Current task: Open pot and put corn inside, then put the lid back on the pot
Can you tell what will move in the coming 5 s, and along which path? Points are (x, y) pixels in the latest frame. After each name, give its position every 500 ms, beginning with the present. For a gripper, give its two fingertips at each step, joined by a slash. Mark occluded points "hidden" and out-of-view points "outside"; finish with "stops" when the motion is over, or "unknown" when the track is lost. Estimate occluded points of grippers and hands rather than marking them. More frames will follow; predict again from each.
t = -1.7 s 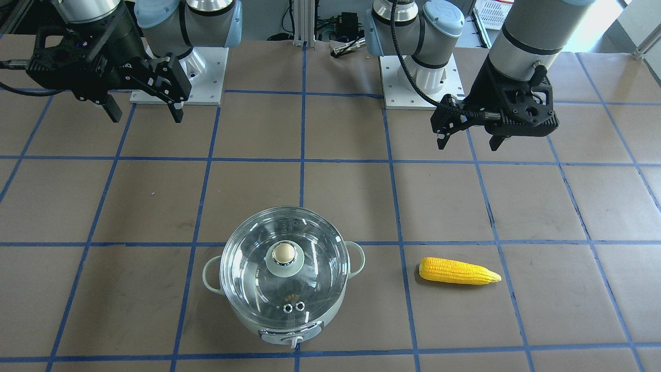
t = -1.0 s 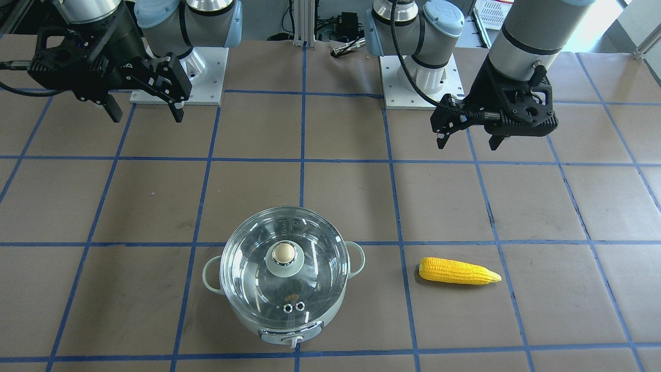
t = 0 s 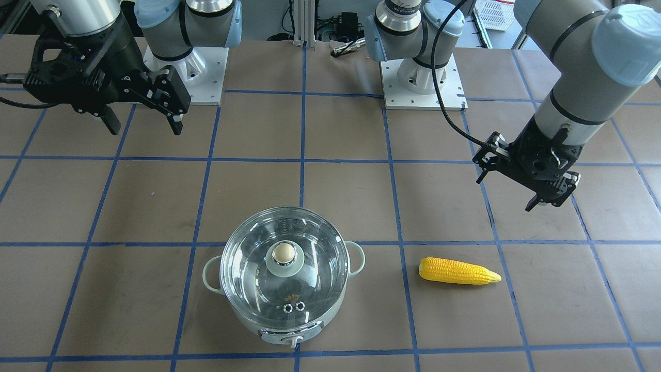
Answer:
glass pot lid: (284, 262) (284, 262) (284, 262) (284, 262) (284, 262) (284, 262) (283, 261) (276, 251) (270, 241) (203, 173) (184, 150)
yellow corn cob: (459, 272) (459, 272) (459, 272) (459, 272) (459, 272) (459, 272) (462, 273) (469, 263) (476, 253) (413, 240) (360, 235)
robot's left gripper: (525, 205)/(480, 181) (510, 243)/(479, 207) (489, 278)/(471, 239) (480, 294)/(469, 255) (472, 297)/(464, 259) (466, 296)/(458, 259) (467, 286)/(463, 269) (482, 278)/(477, 260) (482, 265)/(476, 252) (427, 250)/(419, 238) (370, 240)/(361, 229)
robot's right gripper: (179, 135)/(122, 133) (197, 183)/(137, 182) (269, 235)/(214, 232) (304, 261)/(254, 257) (306, 267)/(258, 265) (307, 265)/(260, 266) (304, 264)/(264, 265) (298, 264)/(272, 265) (286, 238)/(258, 239) (214, 167)/(184, 167) (195, 141)/(166, 141)

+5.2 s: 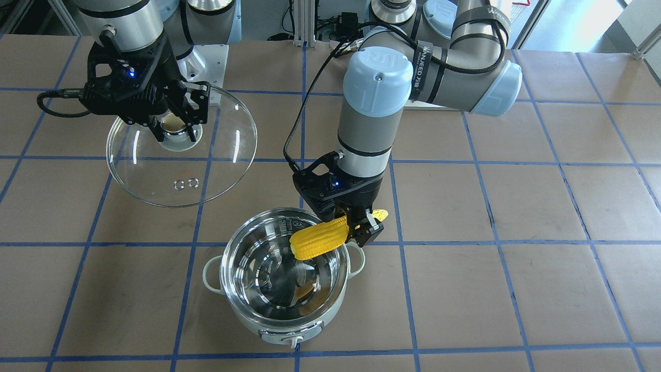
glass pot lid: (182, 146) (181, 146) (180, 146) (176, 147) (172, 148) (183, 165) (220, 208) (254, 235) (287, 255) stops
yellow corn cob: (337, 234) (308, 244) (287, 253) (286, 260) (285, 267) (284, 272) stops
robot's left gripper: (350, 243)/(341, 232) (305, 261)/(298, 249) (296, 267)/(292, 254) (296, 269)/(291, 256) (301, 276)/(286, 240) (354, 263)/(325, 227) (446, 237)/(398, 209) (475, 188)/(421, 179) (472, 179)/(421, 176) (470, 172)/(420, 171) (474, 157)/(425, 158)
robot's right gripper: (195, 140)/(166, 140) (195, 140)/(166, 140) (194, 141)/(164, 141) (193, 141)/(163, 141) (188, 142)/(158, 142) (182, 145)/(152, 145) (208, 191)/(178, 191) (289, 244)/(263, 242) (301, 257)/(275, 255) stops

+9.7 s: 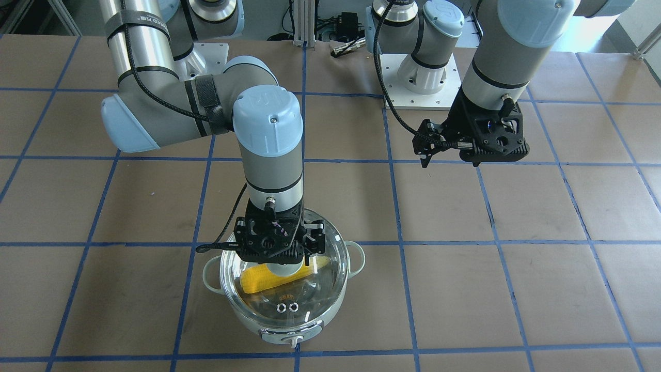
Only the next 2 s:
robot's left gripper: (472, 163)/(426, 165) (485, 161)/(439, 165) stops
robot's right gripper: (306, 263)/(262, 261) (286, 240)/(234, 236) (215, 160)/(158, 156) (199, 121)/(143, 117) (201, 117)/(146, 115)

